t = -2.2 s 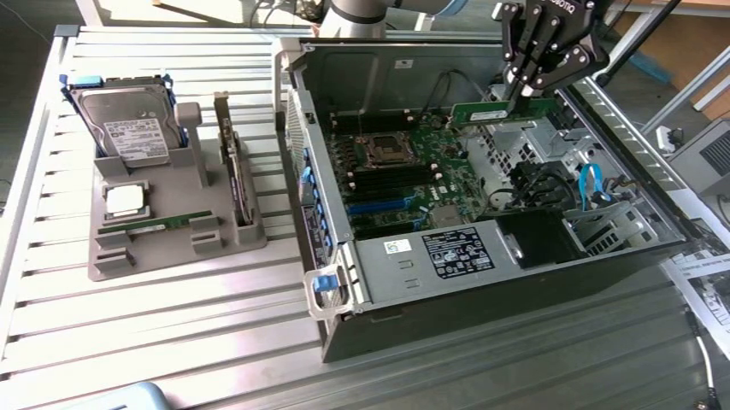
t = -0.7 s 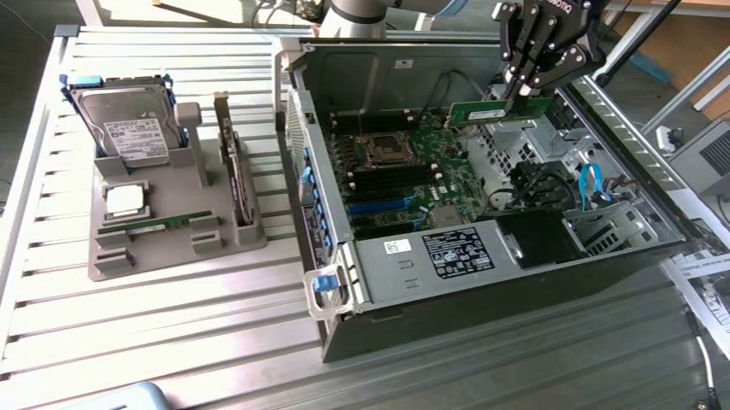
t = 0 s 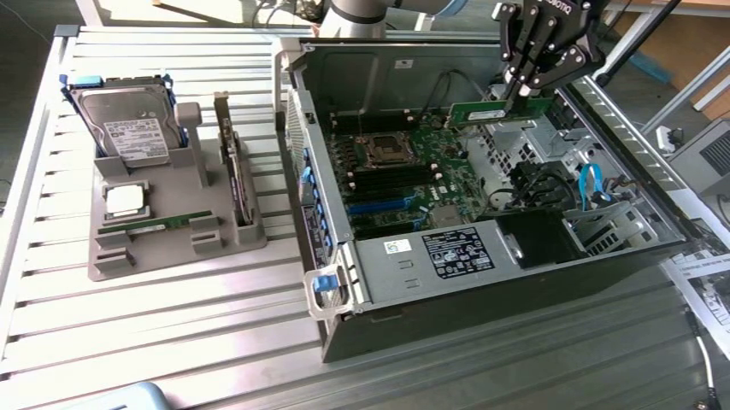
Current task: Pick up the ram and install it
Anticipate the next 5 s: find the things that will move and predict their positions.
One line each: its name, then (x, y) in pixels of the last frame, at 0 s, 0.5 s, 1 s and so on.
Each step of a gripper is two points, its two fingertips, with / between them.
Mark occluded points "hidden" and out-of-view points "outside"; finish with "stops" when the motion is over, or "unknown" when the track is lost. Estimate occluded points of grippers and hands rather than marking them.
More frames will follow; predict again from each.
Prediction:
green RAM stick: (498, 110) (498, 110) (497, 109) (496, 108) (495, 108) (495, 108) (493, 106) (490, 100) (488, 96) (486, 93) (485, 91)
black Robotiq gripper: (516, 110)/(512, 105) (515, 110)/(511, 104) (514, 109)/(511, 103) (513, 108)/(510, 102) (513, 108)/(510, 102) (513, 108)/(509, 102) (511, 106)/(508, 100) (508, 99)/(504, 94) (505, 95)/(502, 89) (503, 92)/(500, 87) (501, 89)/(498, 84)

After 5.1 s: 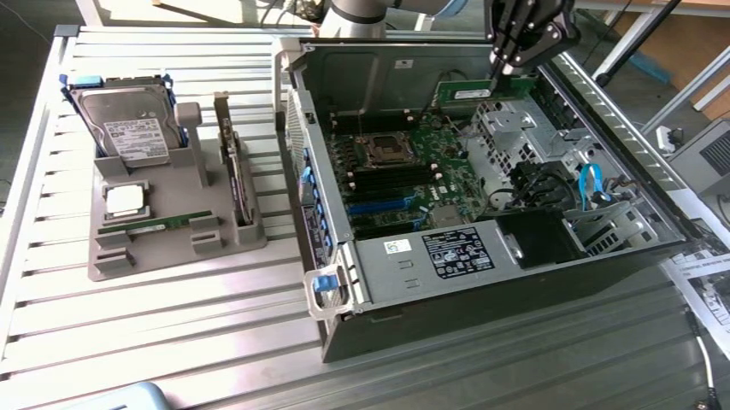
green RAM stick: (485, 90) (483, 88) (482, 86) (481, 84) (480, 82) (478, 80) (477, 78) stops
black Robotiq gripper: (501, 89)/(497, 83) (499, 87)/(496, 81) (498, 85)/(495, 80) (497, 83)/(493, 78) (495, 81)/(492, 75) (493, 79)/(490, 73) (491, 77)/(487, 71) stops

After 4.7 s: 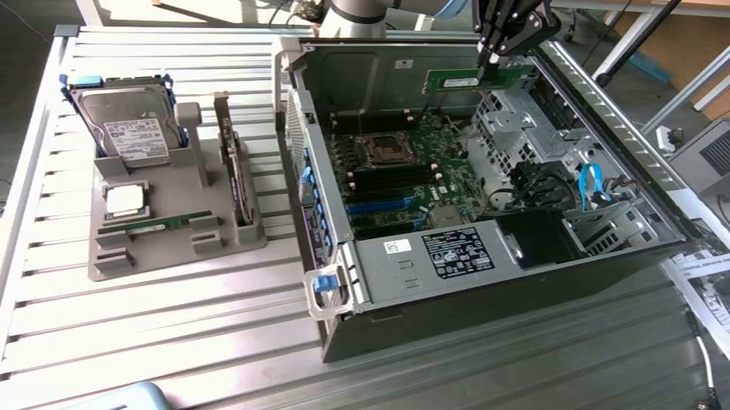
green RAM stick: (473, 80) (472, 81) (471, 82) (470, 84) (469, 86) (467, 87) (467, 89) (466, 90) stops
black Robotiq gripper: (487, 79)/(484, 73) (486, 80)/(483, 75) (485, 82)/(482, 76) (485, 84)/(481, 79) (484, 85)/(481, 79) (483, 87)/(480, 81) (482, 89)/(479, 83) (482, 90)/(478, 84) stops

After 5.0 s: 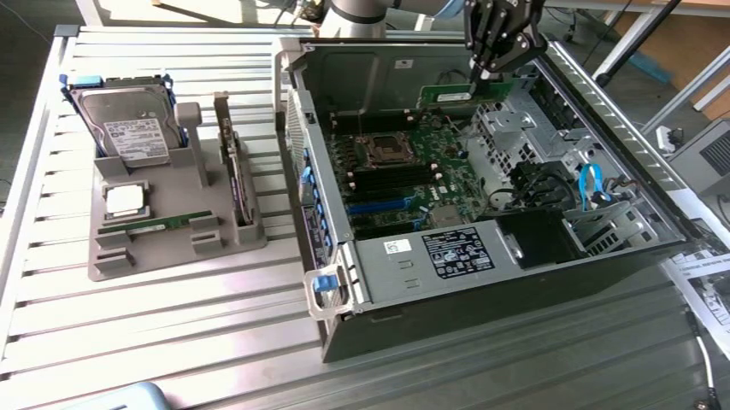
green RAM stick: (463, 95) (463, 96) (463, 97) (462, 99) (461, 100) (460, 102) (459, 103) (459, 105) stops
black Robotiq gripper: (479, 95)/(476, 89) (478, 96)/(475, 90) (478, 97)/(474, 92) (477, 99)/(474, 93) (477, 100)/(473, 95) (476, 102)/(473, 96) (475, 103)/(472, 97) (474, 105)/(471, 99) stops

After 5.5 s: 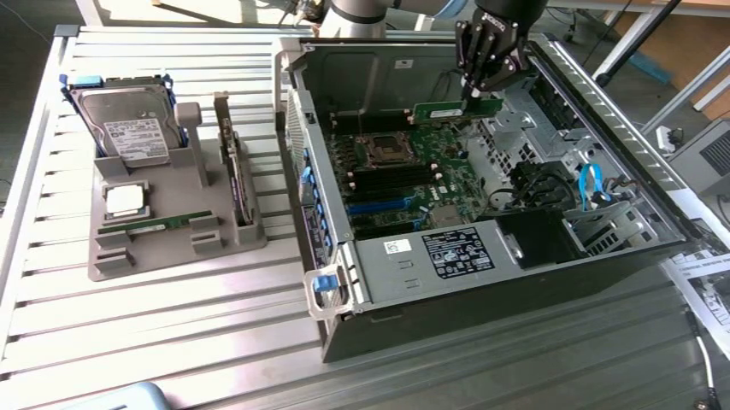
green RAM stick: (456, 110) (456, 112) (455, 113) (454, 115) (453, 117) (452, 118) (452, 120) stops
black Robotiq gripper: (471, 110)/(468, 105) (470, 112)/(467, 106) (470, 113)/(466, 108) (469, 115)/(465, 109) (468, 117)/(465, 111) (467, 118)/(464, 112) (467, 120)/(464, 114) stops

